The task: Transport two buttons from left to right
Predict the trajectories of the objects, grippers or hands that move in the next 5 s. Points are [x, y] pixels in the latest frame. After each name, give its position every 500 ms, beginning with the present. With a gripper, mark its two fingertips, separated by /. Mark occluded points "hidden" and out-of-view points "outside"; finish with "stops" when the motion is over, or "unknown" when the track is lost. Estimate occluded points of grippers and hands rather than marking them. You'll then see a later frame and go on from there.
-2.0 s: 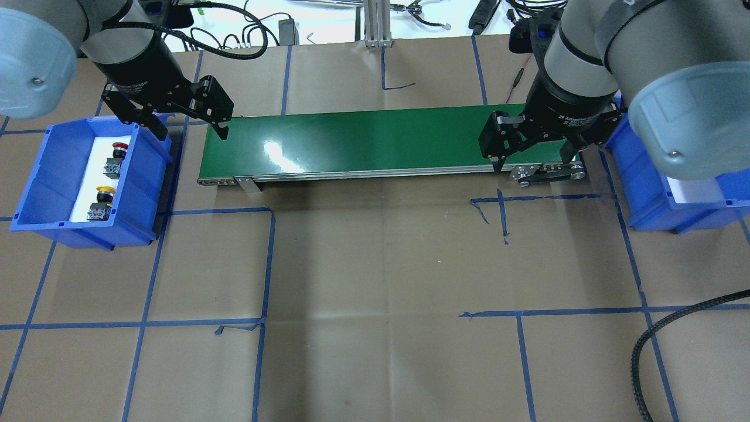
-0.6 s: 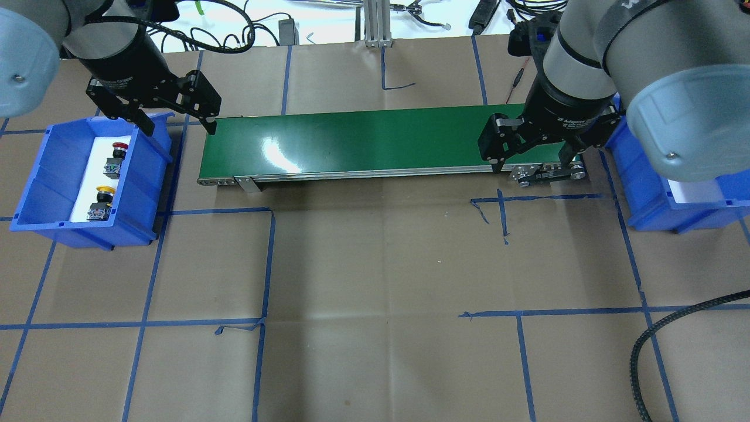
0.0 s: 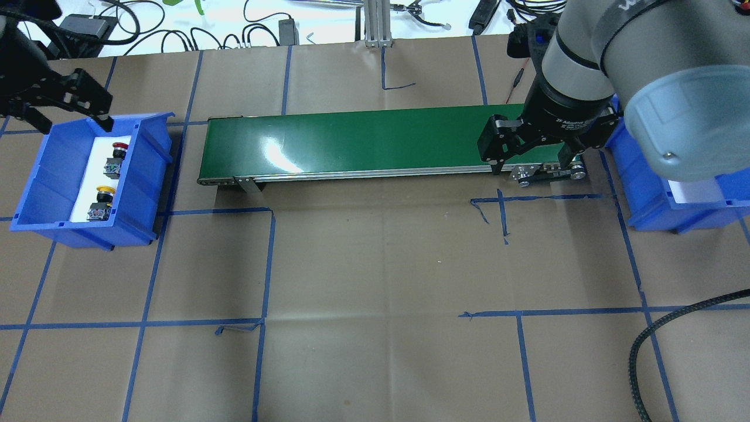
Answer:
robot's left gripper: [54, 130]/[111, 128] outside/[22, 159] outside/[22, 169] [13, 175]/[58, 174] [49, 185]/[91, 185] [72, 190]/[112, 191] [74, 192]/[113, 192] [84, 200]/[122, 200] [93, 209]/[130, 209] [93, 208]/[128, 208] [100, 206]/[120, 206]

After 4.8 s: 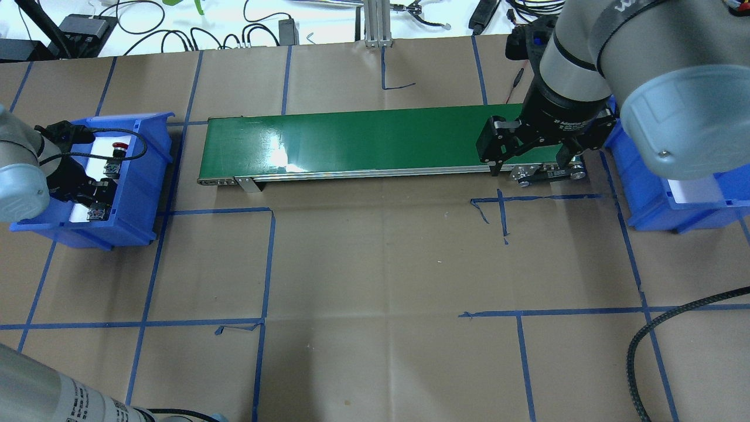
yellow-capped push button: [102, 204] [98, 203] [77, 188] [43, 160] [54, 121] [131, 99] [206, 109] [238, 127] [250, 135] [254, 138] [261, 140]
robot's left gripper: [95, 206]/[124, 206] [97, 207]/[113, 207] [75, 198]/[93, 197] [39, 162]/[59, 160] [26, 121]/[48, 120] [129, 91]/[150, 90] [200, 107]/[219, 108] [239, 127]/[256, 128] [244, 136]/[261, 137] [244, 138]/[262, 139] [223, 120]/[261, 121]

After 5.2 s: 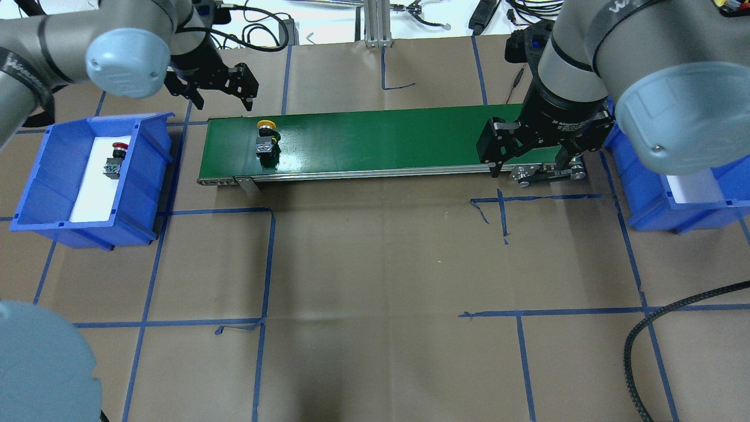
yellow-capped push button: [267, 140] [276, 138] [287, 138] [298, 138] [308, 137] [319, 137] [329, 136] [339, 136] [349, 135] [361, 135] [372, 134]
red-capped push button: [116, 161] [116, 161] [116, 161] [116, 161] [116, 161] [116, 161] [116, 161] [116, 161] [116, 161] [113, 158] [97, 144]
robot's left gripper: [202, 105]/[247, 105] [143, 91]/[192, 89] [52, 107]/[100, 106] [31, 131]/[75, 130] [57, 140]/[98, 138] [78, 149]/[116, 147] [92, 160]/[128, 158] [97, 166]/[133, 164] [101, 165]/[131, 163] [109, 164]/[124, 163] [88, 149]/[105, 148]

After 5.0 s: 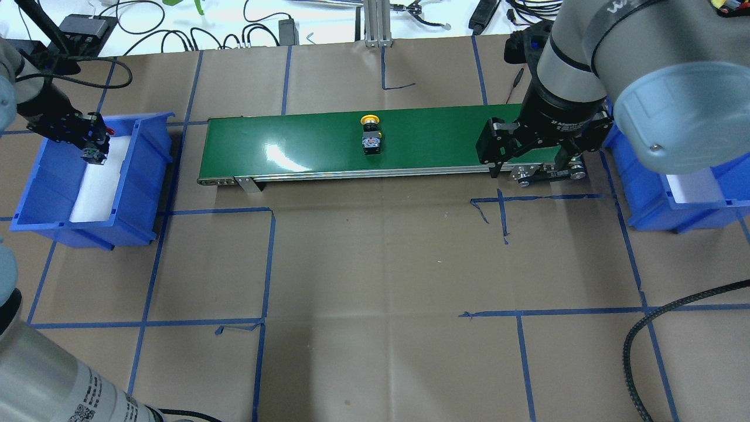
yellow-capped push button: [371, 134] [382, 134] [392, 133] [403, 132] [415, 132] [426, 131] [438, 131] [449, 130] [461, 130] [472, 130] [484, 129]
red-capped push button: [98, 145] [73, 133] [109, 113] [171, 117] [222, 129] [235, 135] [244, 135] [254, 135] [264, 135] [275, 134] [286, 133]
robot's left gripper: [91, 150]/[107, 149] [64, 139]/[82, 138] [94, 118]/[114, 117] [178, 114]/[198, 111] [219, 135]/[237, 133] [228, 139]/[245, 137] [224, 138]/[249, 135] [195, 119]/[237, 113] [162, 97]/[212, 90] [162, 121]/[217, 116] [168, 134]/[224, 130]
robot's right gripper: [495, 173]/[555, 167] [494, 172]/[554, 166] [495, 172]/[555, 166] [495, 172]/[555, 166] [494, 172]/[555, 167] [494, 172]/[555, 166] [489, 161]/[546, 156] [480, 117]/[532, 112] [472, 119]/[516, 119] [464, 120]/[506, 121] [464, 134]/[504, 134]

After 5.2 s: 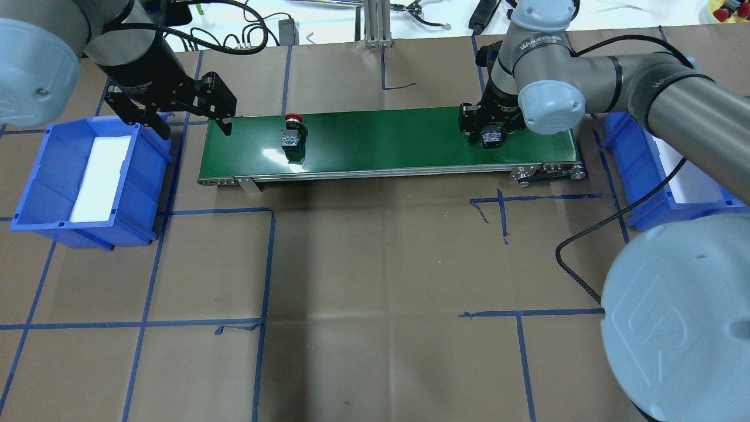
yellow-capped push button: [490, 129] [501, 122] [537, 93] [670, 67] [693, 99] [701, 139] [684, 169] [680, 180] stops
red-capped push button: [292, 132] [303, 132] [314, 131] [326, 131] [336, 131] [346, 130] [357, 129] [368, 129] [379, 128] [390, 128] [401, 127]
robot's right gripper: [469, 138]/[502, 138] [483, 138]/[501, 137] [526, 104]/[546, 104] [649, 73]/[672, 72] [703, 119]/[723, 117] [695, 154]/[713, 151] [678, 184]/[694, 180] [674, 192]/[691, 189] [672, 185]/[708, 179] [701, 133]/[748, 125] [679, 79]/[731, 75]

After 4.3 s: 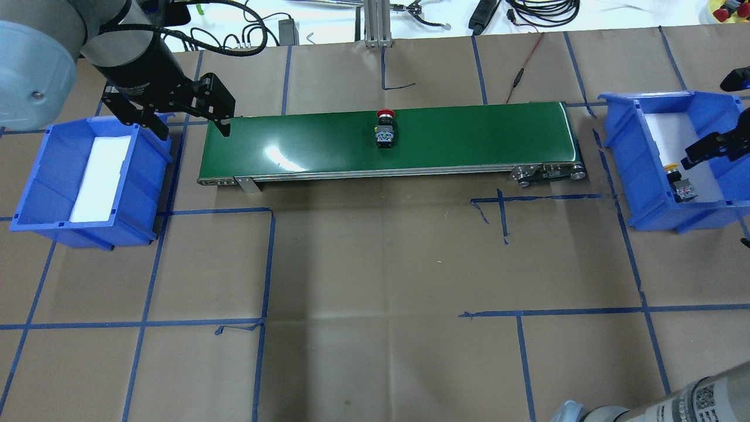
red-capped push button: [384, 128] [395, 127] [406, 127] [419, 127] [429, 126] [439, 125] [451, 125] [461, 125] [472, 124] [482, 123] [493, 123]
robot's right gripper: [686, 163]/[728, 156] [703, 104]/outside [636, 69]/[688, 67] [552, 72]/[602, 71] [505, 81]/[554, 81] [480, 94]/[525, 92] [473, 112]/[516, 110] [472, 117]/[514, 115] [470, 114]/[511, 115] [470, 119]/[510, 121] [478, 124]/[518, 125]

